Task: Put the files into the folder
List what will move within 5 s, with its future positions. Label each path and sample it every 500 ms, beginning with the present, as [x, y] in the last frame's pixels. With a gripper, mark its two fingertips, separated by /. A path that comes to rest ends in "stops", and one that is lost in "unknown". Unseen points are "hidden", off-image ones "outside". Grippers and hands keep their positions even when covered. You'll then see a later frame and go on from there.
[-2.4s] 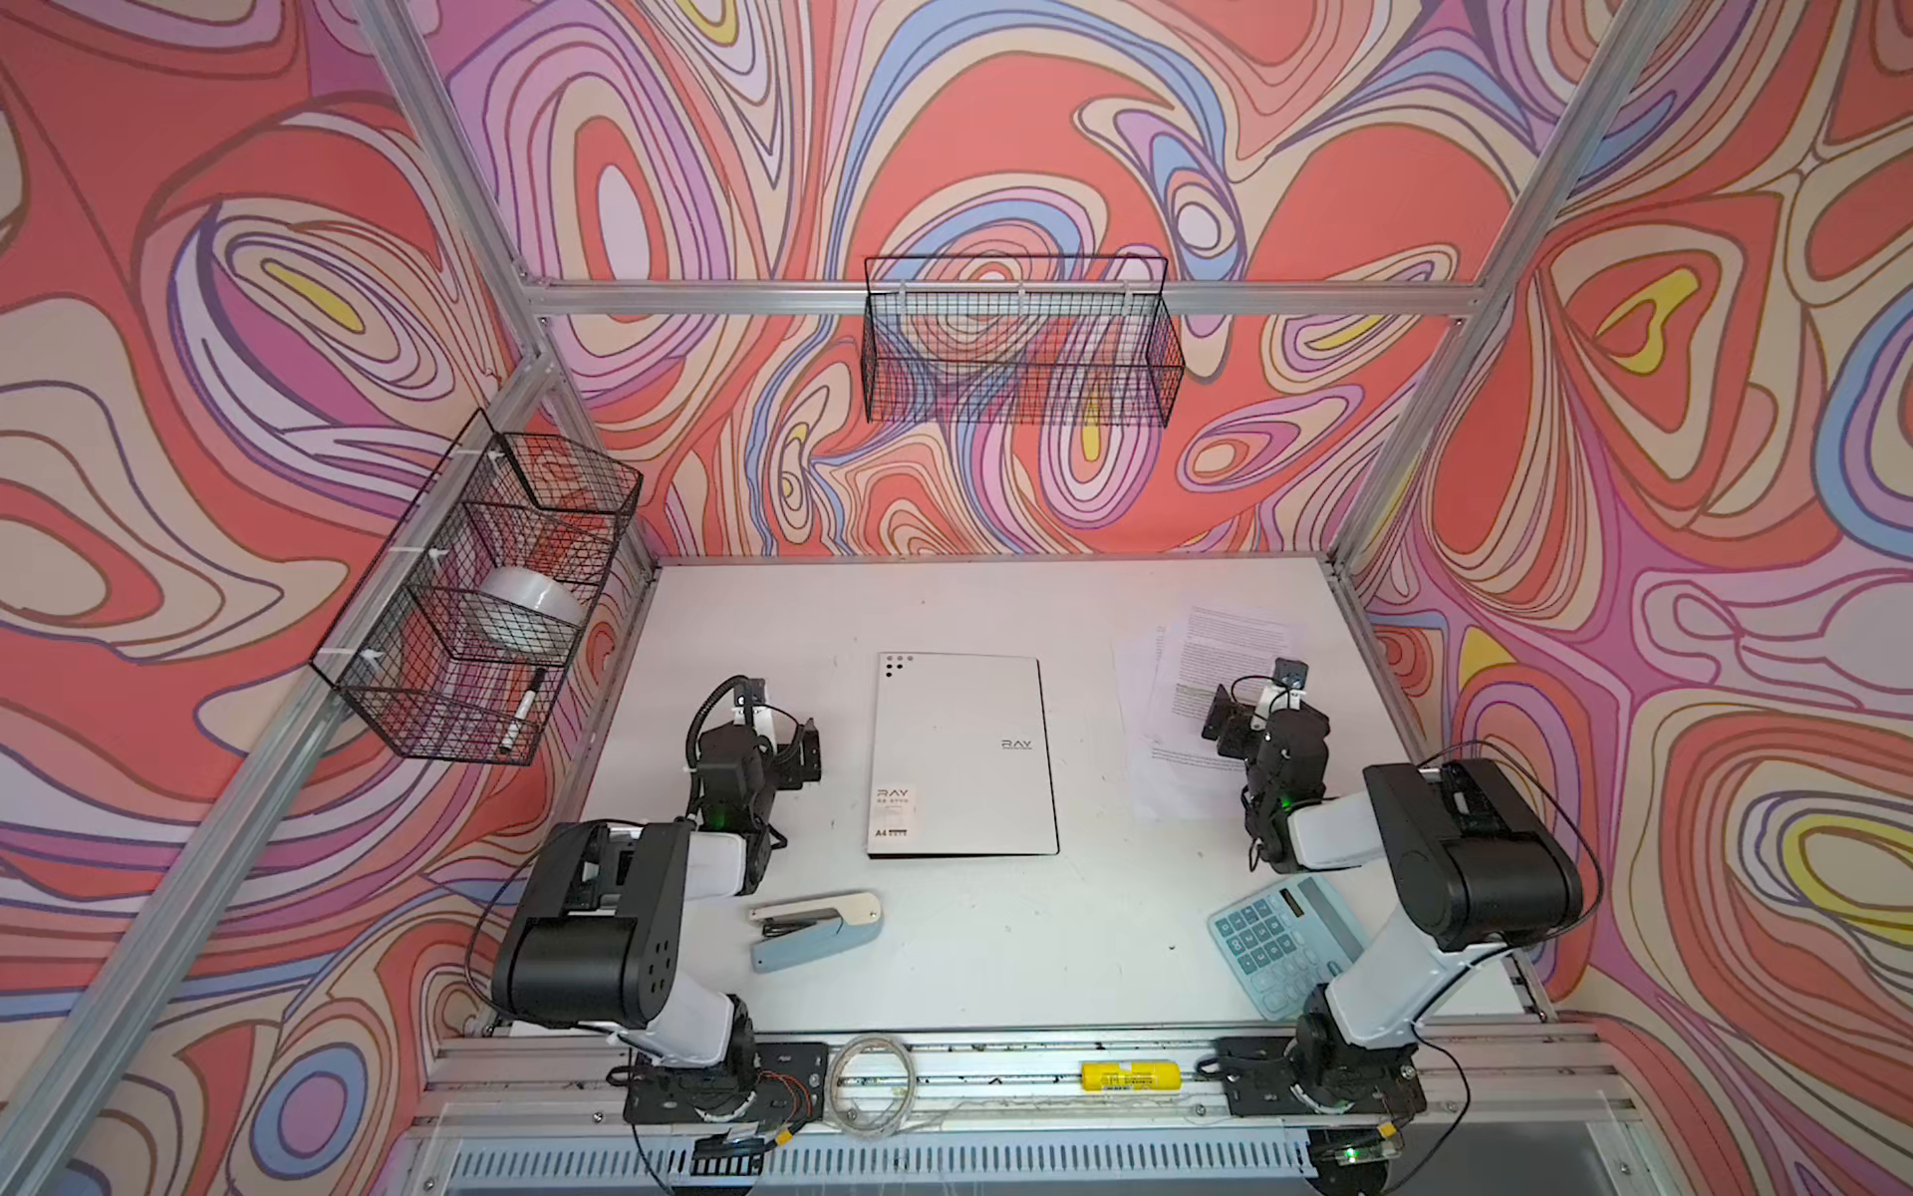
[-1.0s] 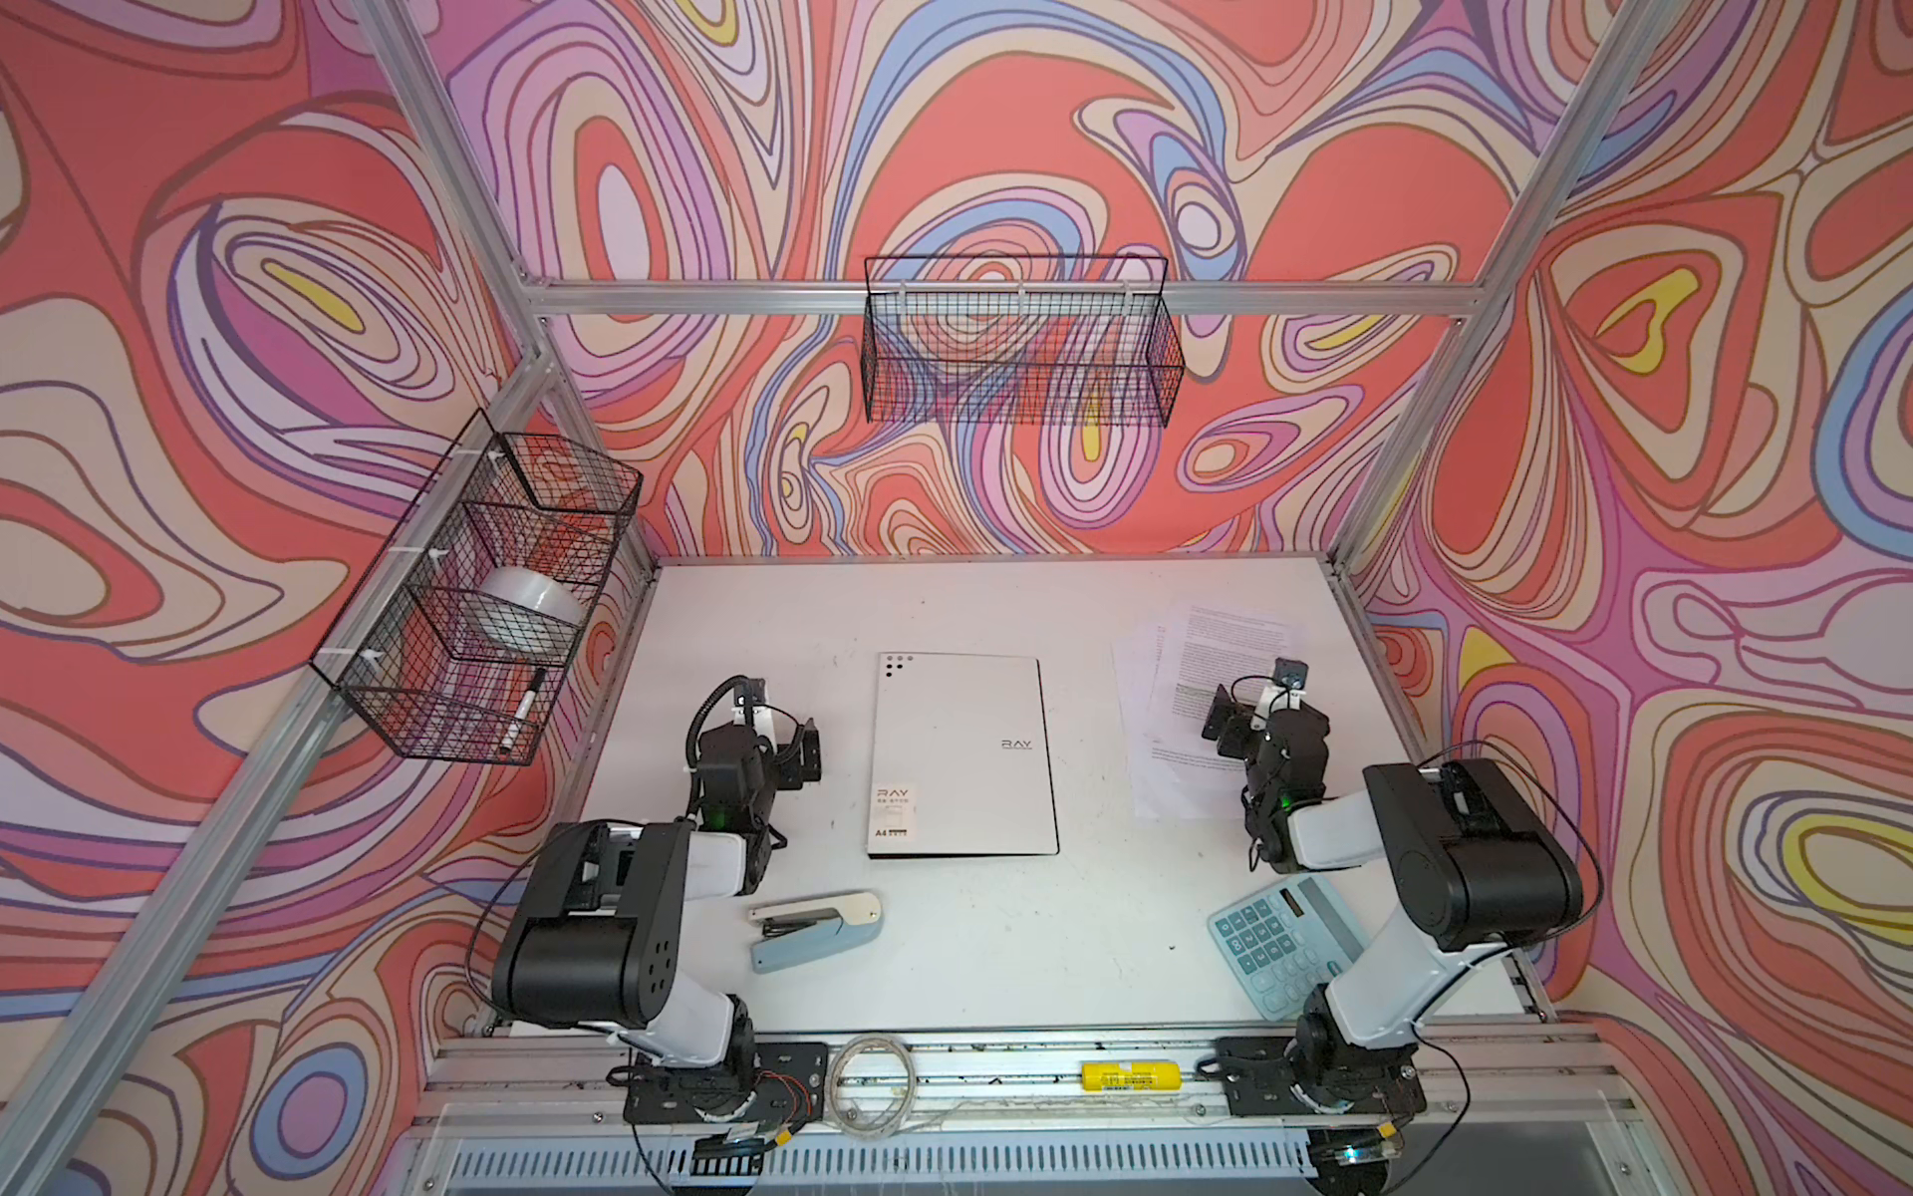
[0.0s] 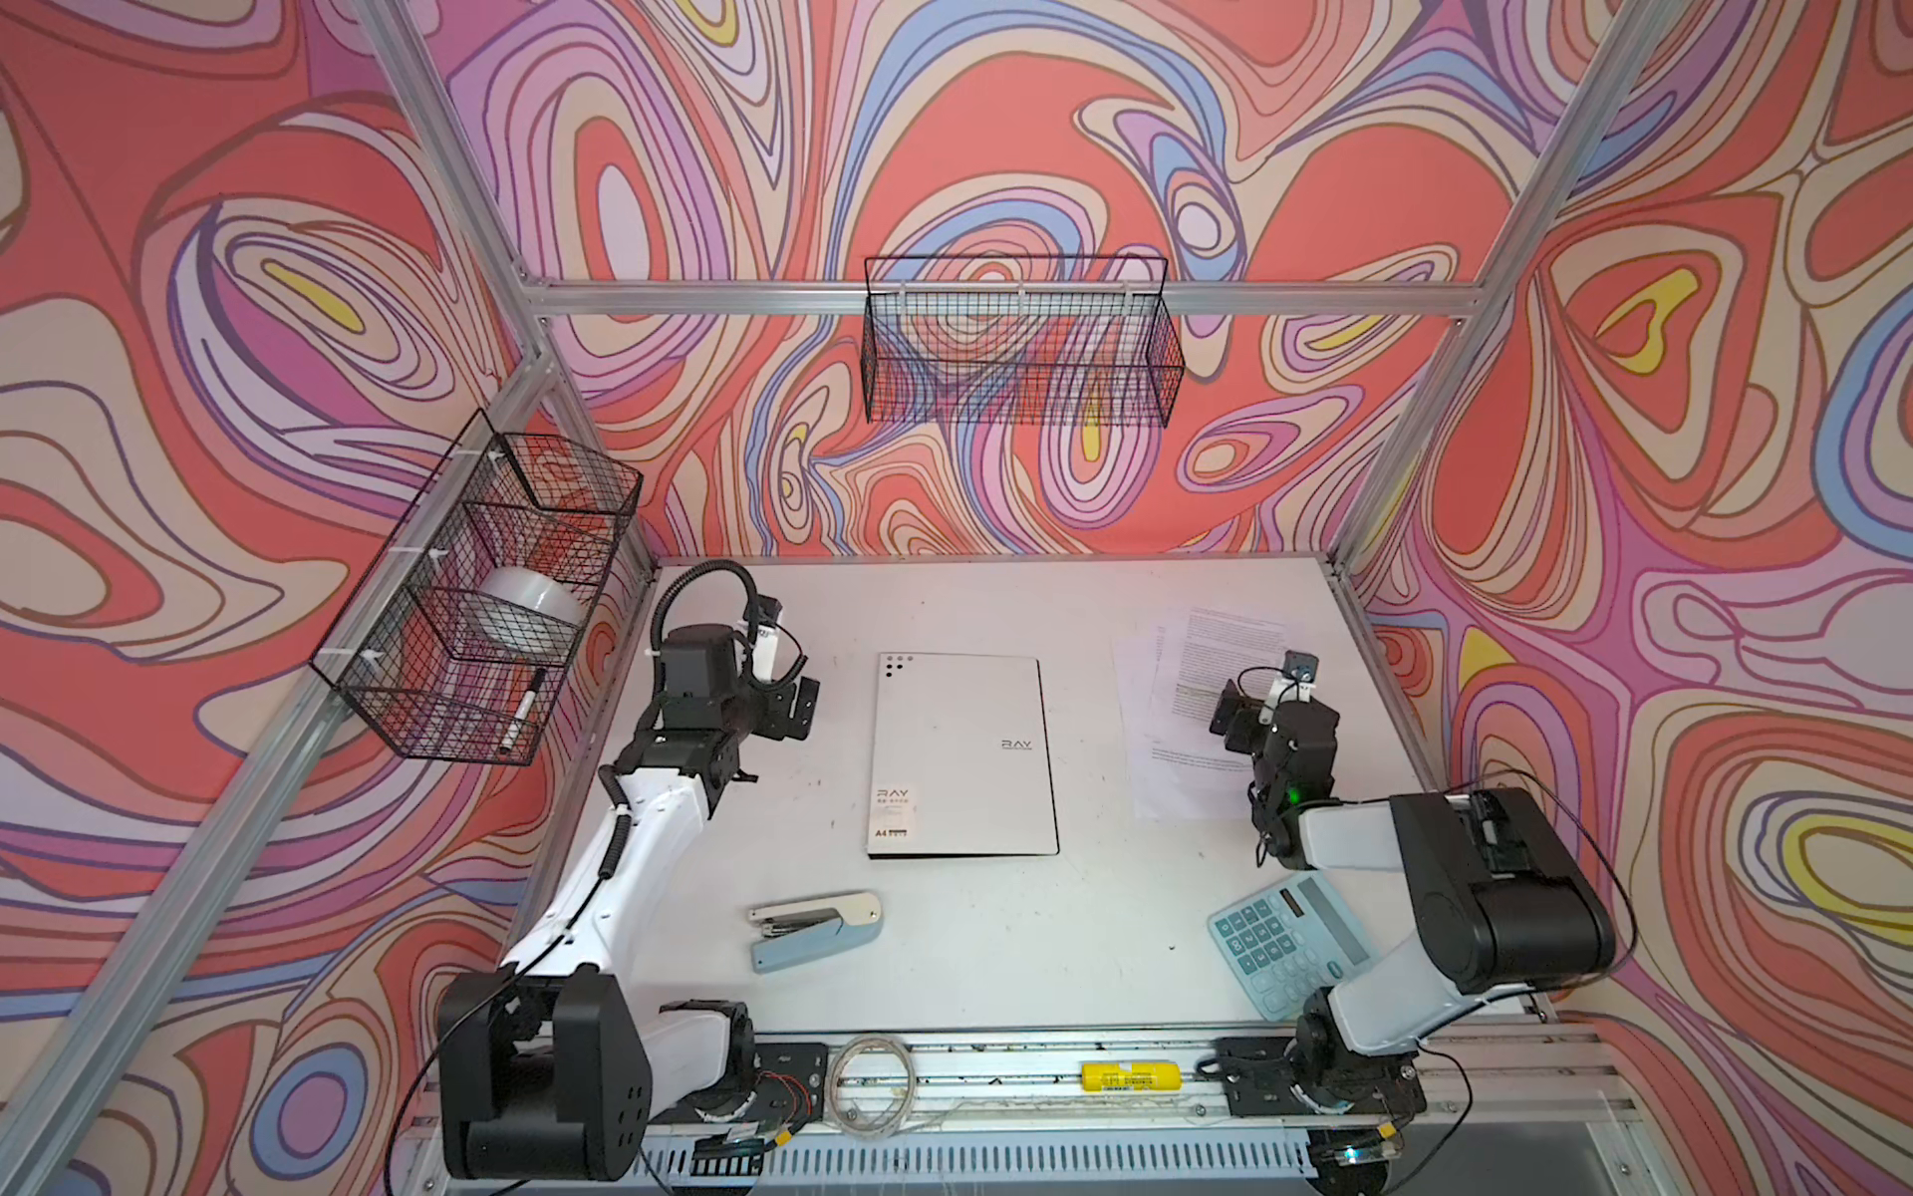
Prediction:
robot's left gripper: [737, 664]/[812, 685] [816, 687]/[875, 748] [910, 789]/[925, 869] [920, 788]/[931, 865] [920, 780]/[933, 852] [919, 754]/[937, 821] [915, 745]/[936, 809] [914, 745]/[936, 808] [913, 745]/[936, 808] [913, 757]/[934, 825] [856, 736]/[901, 800]
robot's right gripper: [1229, 684]/[1301, 697] [1231, 637]/[1298, 666] [1173, 709]/[1230, 740] [1159, 713]/[1209, 744] [1147, 716]/[1193, 748] [1135, 721]/[1175, 751] [1082, 751]/[1118, 776] [1037, 764]/[1072, 787] [1019, 754]/[1053, 779] [1010, 738]/[1038, 766] [1009, 729]/[1034, 762]

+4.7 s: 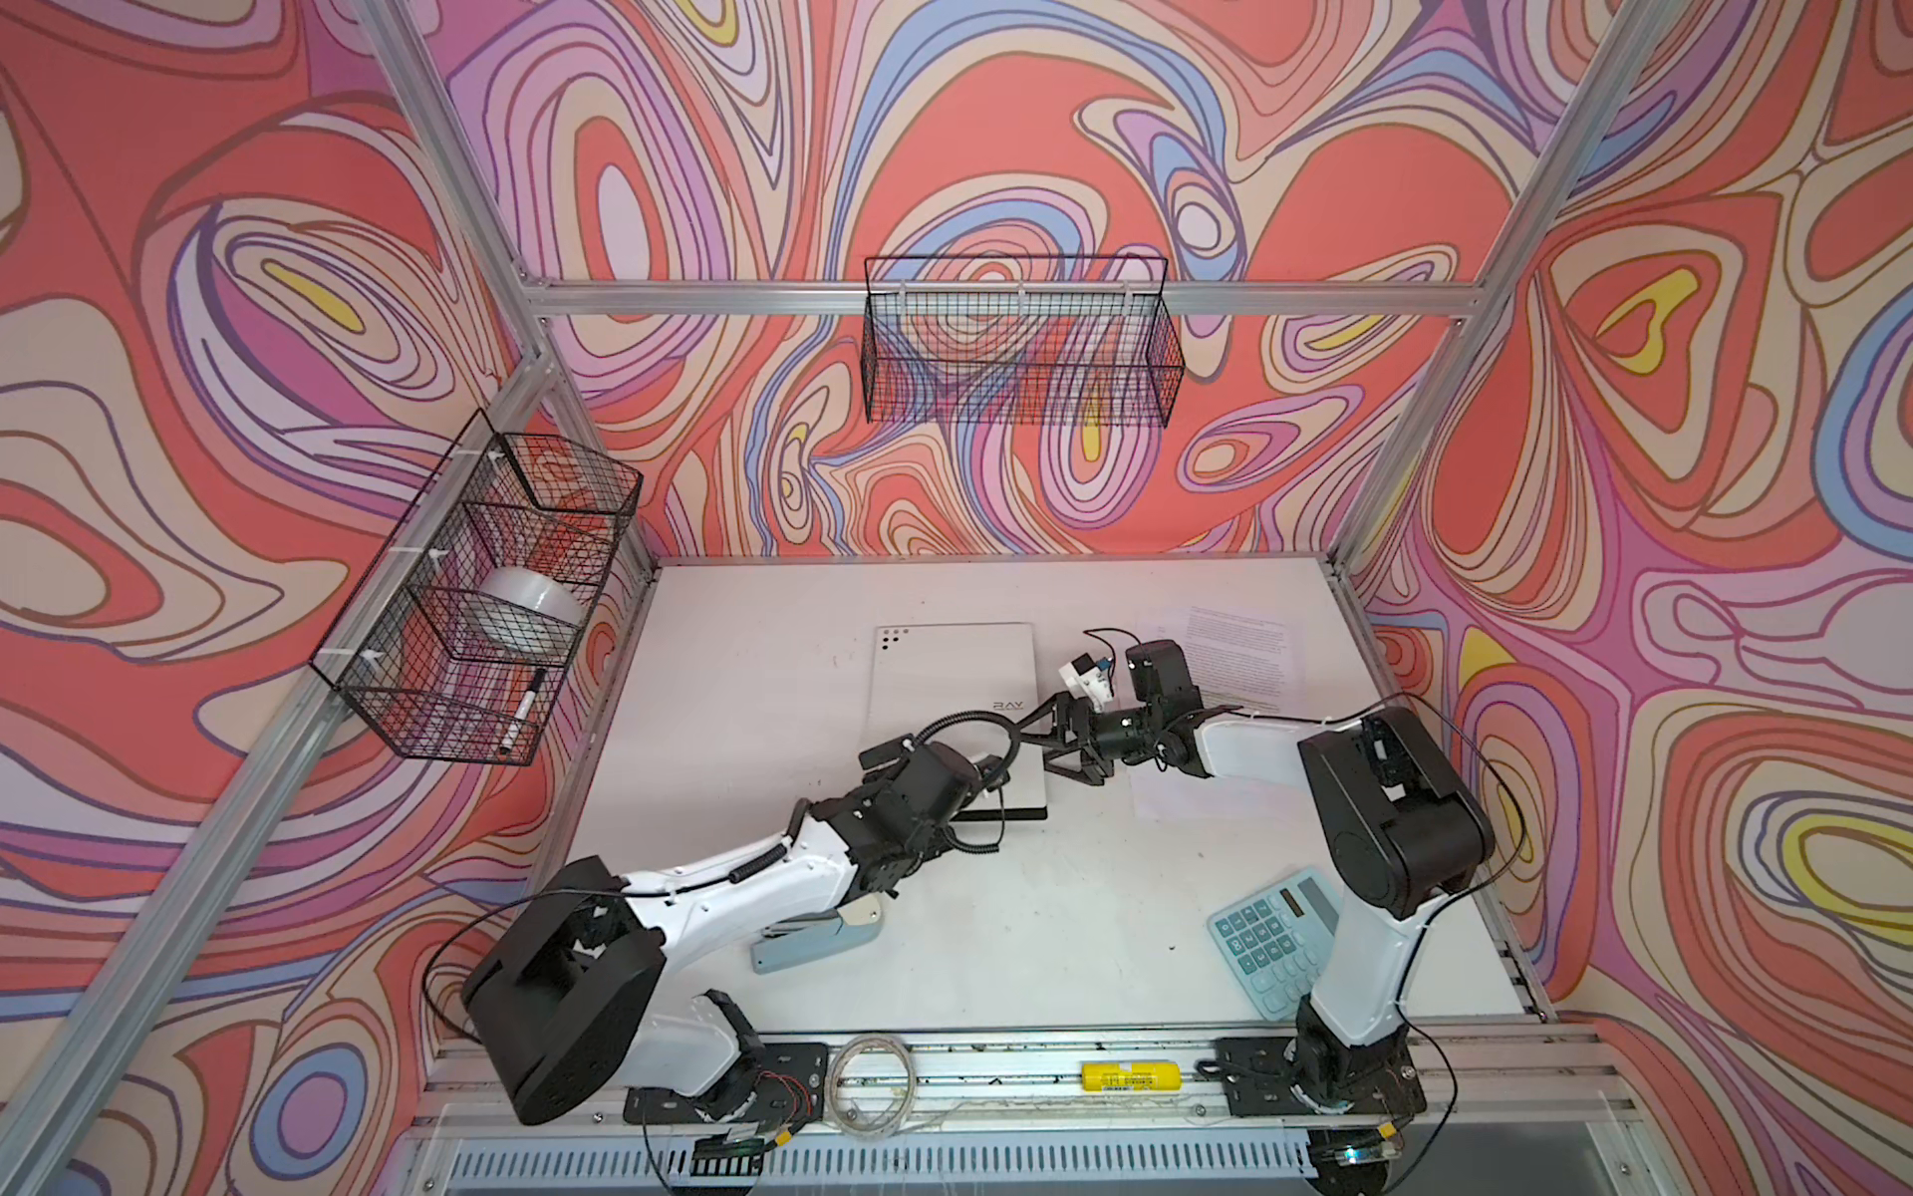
white folder with black interior: [956, 721] [950, 715] [936, 704] [923, 700] [917, 698] [912, 697] [907, 697] [902, 698] [897, 700] [939, 711] [944, 714]
robot's left gripper: [900, 745]/[929, 815] [828, 687]/[889, 737] [876, 575]/[944, 607] [878, 578]/[947, 598] [869, 582]/[939, 598] [856, 586]/[918, 603] [842, 590]/[888, 603] [827, 604]/[832, 605] [820, 606]/[822, 605] [836, 631]/[838, 630] [836, 637]/[838, 637]
robot's right gripper: [1009, 733]/[1035, 763] [1006, 722]/[1031, 755] [965, 685]/[992, 715] [897, 664]/[926, 692] [868, 655]/[897, 683] [862, 641]/[889, 673] [853, 626]/[876, 657] [867, 653]/[907, 675] [926, 677]/[975, 690] [948, 687]/[992, 691] [955, 704]/[983, 705]

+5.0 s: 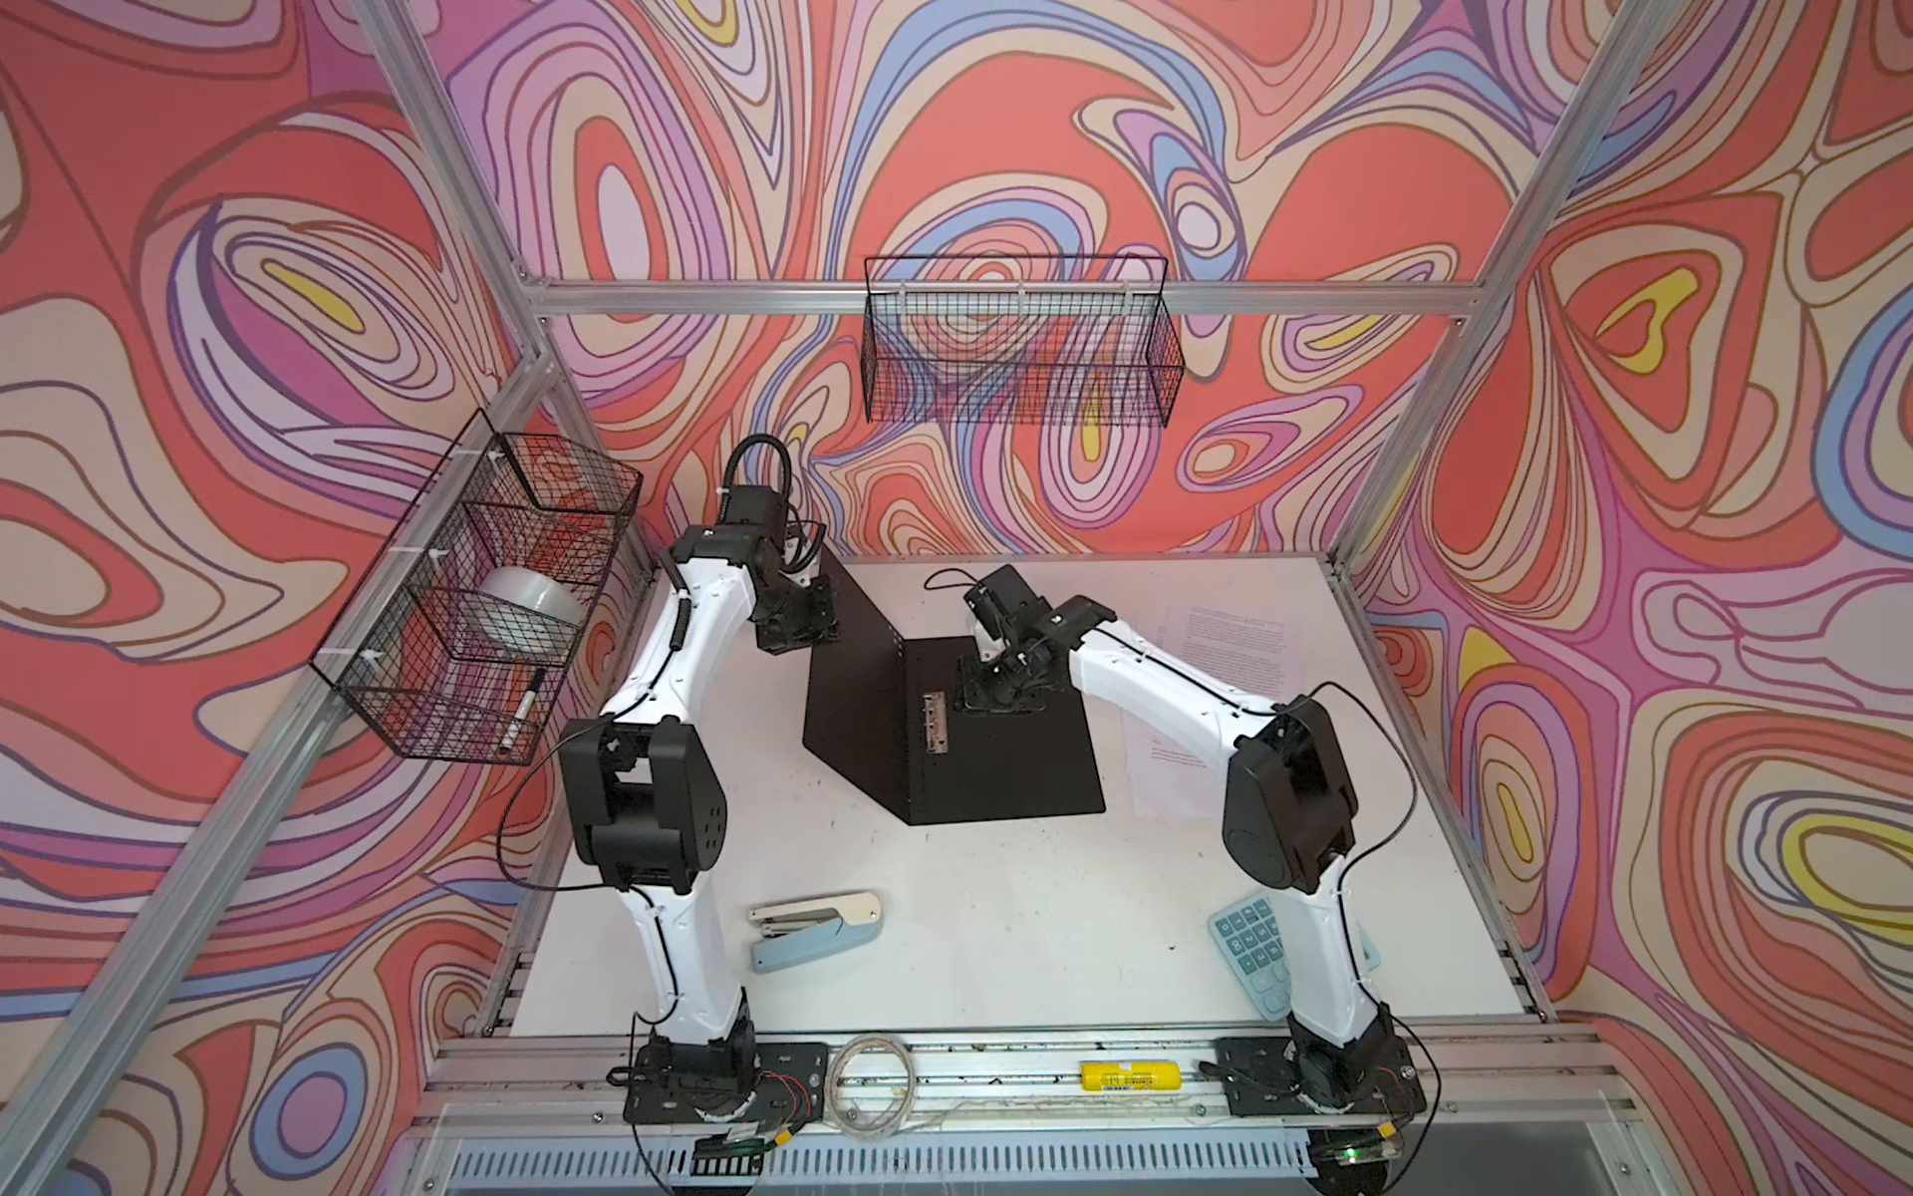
robot's right gripper: [954, 707]/[982, 707] [937, 740]/[959, 739] [931, 745]/[948, 745] [936, 747]/[944, 747] stops

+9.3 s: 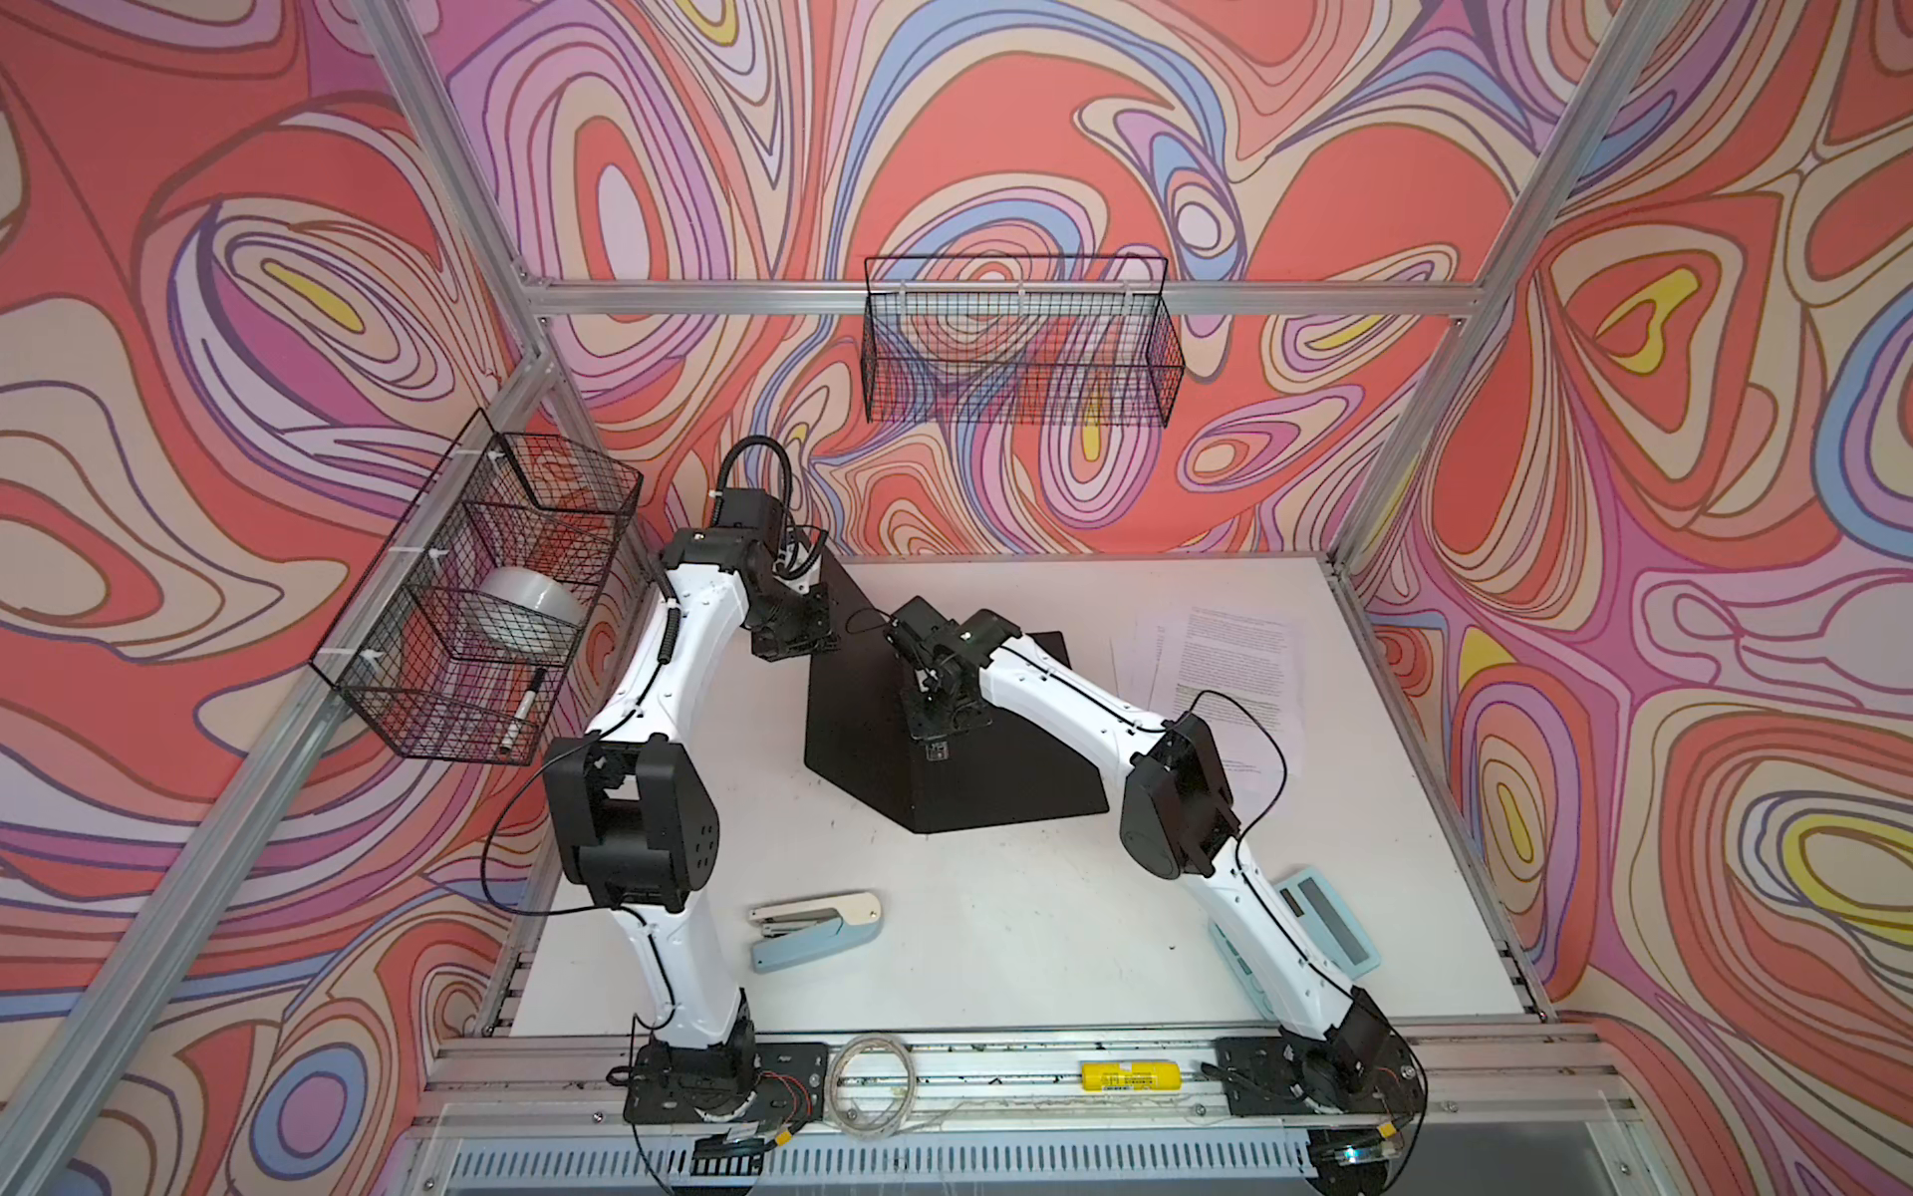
robot's left gripper: [836, 646]/[837, 645] [835, 641]/[836, 640] [835, 643]/[837, 642] [834, 641]/[836, 641] [812, 648]/[820, 647] [768, 665]/[824, 661] [743, 637]/[814, 637] [774, 652]/[838, 651] [780, 651]/[844, 650] [818, 647]/[879, 656] [945, 637]/[999, 663]
robot's right gripper: [935, 733]/[935, 733] [931, 720]/[932, 720] [925, 710]/[930, 710] [923, 683]/[938, 682] [938, 671]/[953, 670] [953, 705]/[967, 705] [933, 730]/[946, 730] [914, 710]/[927, 711] [927, 672]/[938, 674] [951, 641]/[973, 644] [1189, 665]/[1221, 679]

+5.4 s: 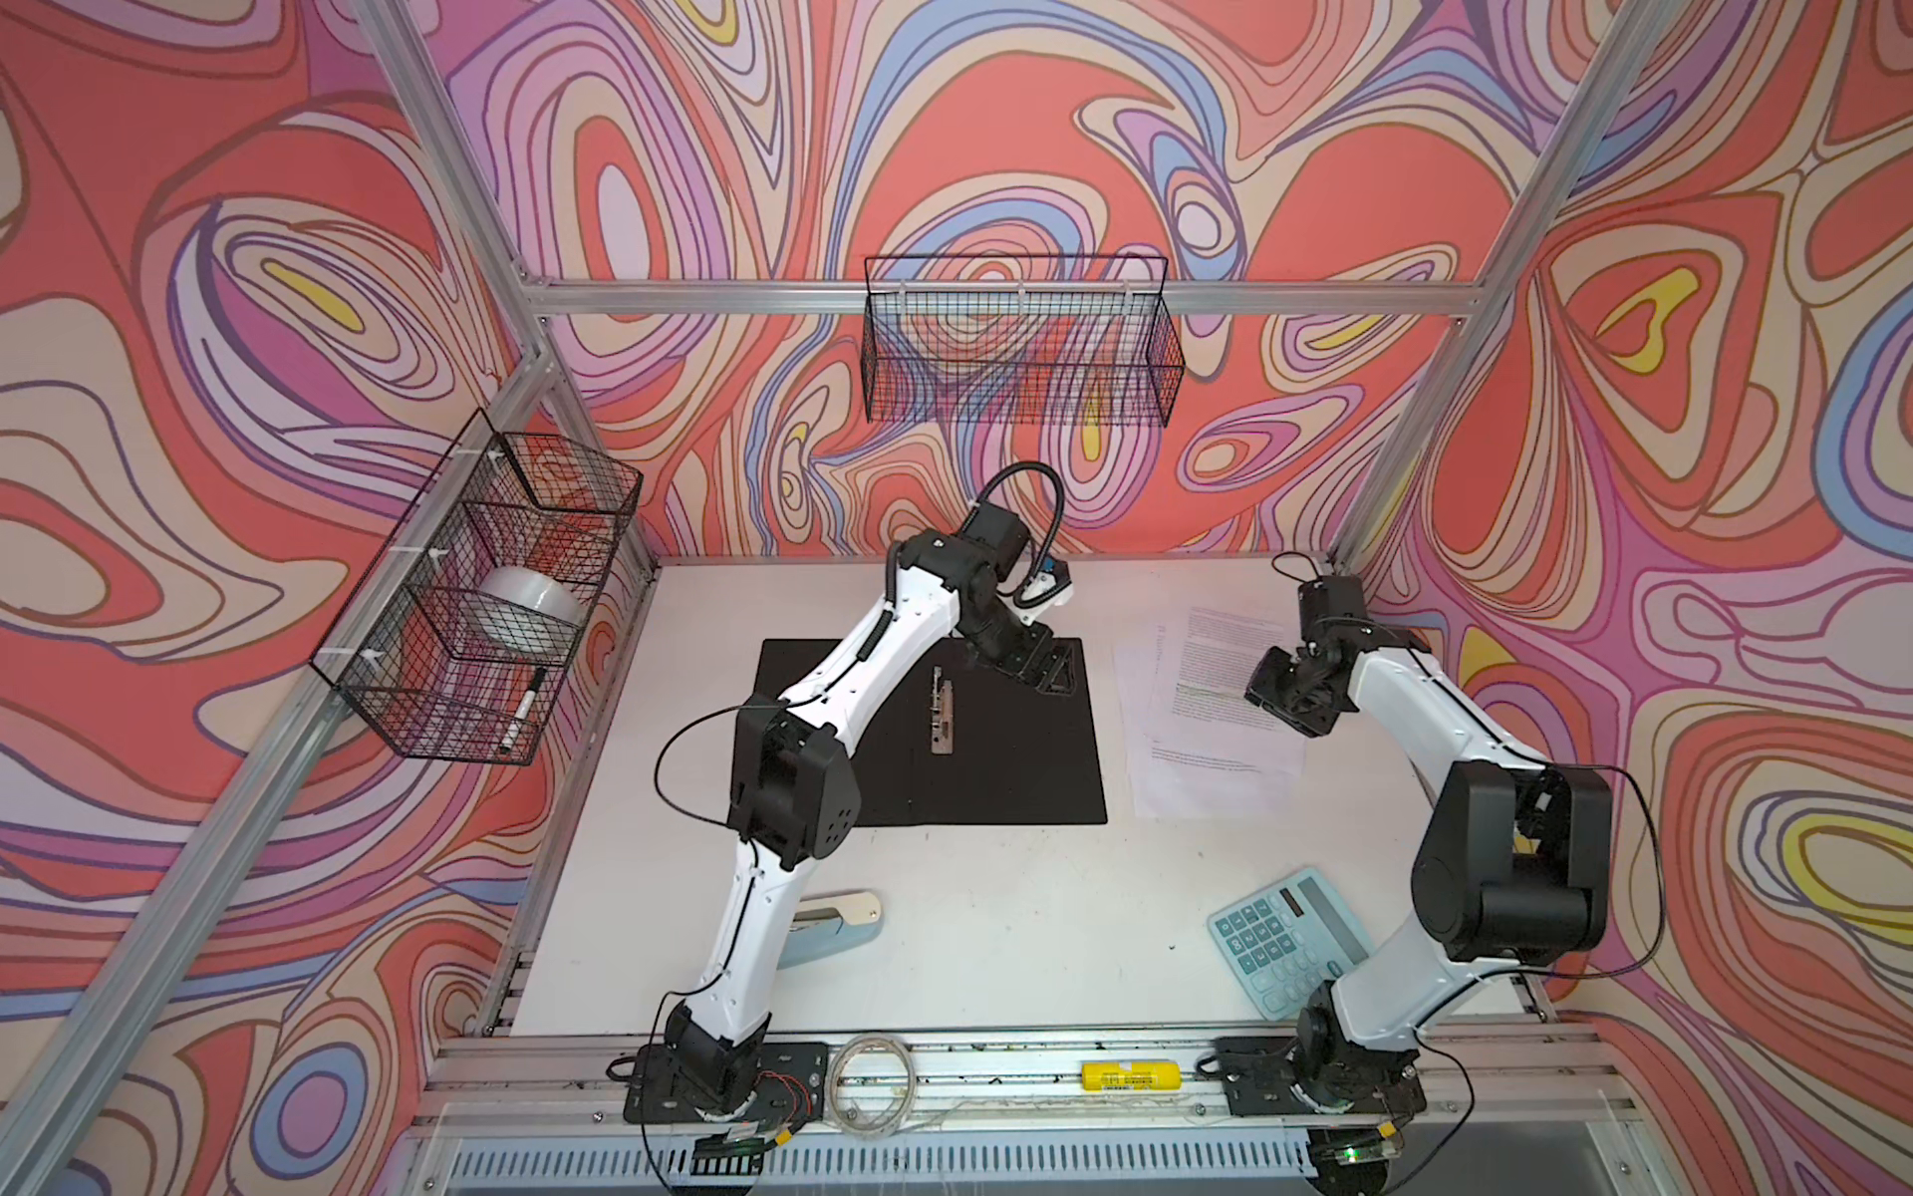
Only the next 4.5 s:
printed paper sheets: [1220, 697] [1220, 697] [1220, 697] [1217, 694] [1211, 694] [1206, 691] [1202, 688] [1202, 681] [1199, 672] [1170, 672]
robot's left gripper: [1020, 669]/[1071, 690] [1084, 709]/[1130, 727] [1116, 702]/[1161, 717] [1124, 714]/[1166, 727] [1126, 718]/[1167, 729] [1132, 727]/[1173, 738] [1148, 738]/[1187, 750] [1136, 730]/[1176, 741] [1035, 580]/[1076, 580] [962, 607]/[1002, 596]
robot's right gripper: [1252, 696]/[1283, 715] [1307, 700]/[1336, 724] [1298, 727]/[1319, 754] [1280, 718]/[1294, 742] [1269, 725]/[1278, 745] [1258, 721]/[1264, 738] [1253, 721]/[1256, 733] [1254, 722]/[1254, 723] [1250, 706]/[1250, 706] [1198, 699]/[1198, 700]

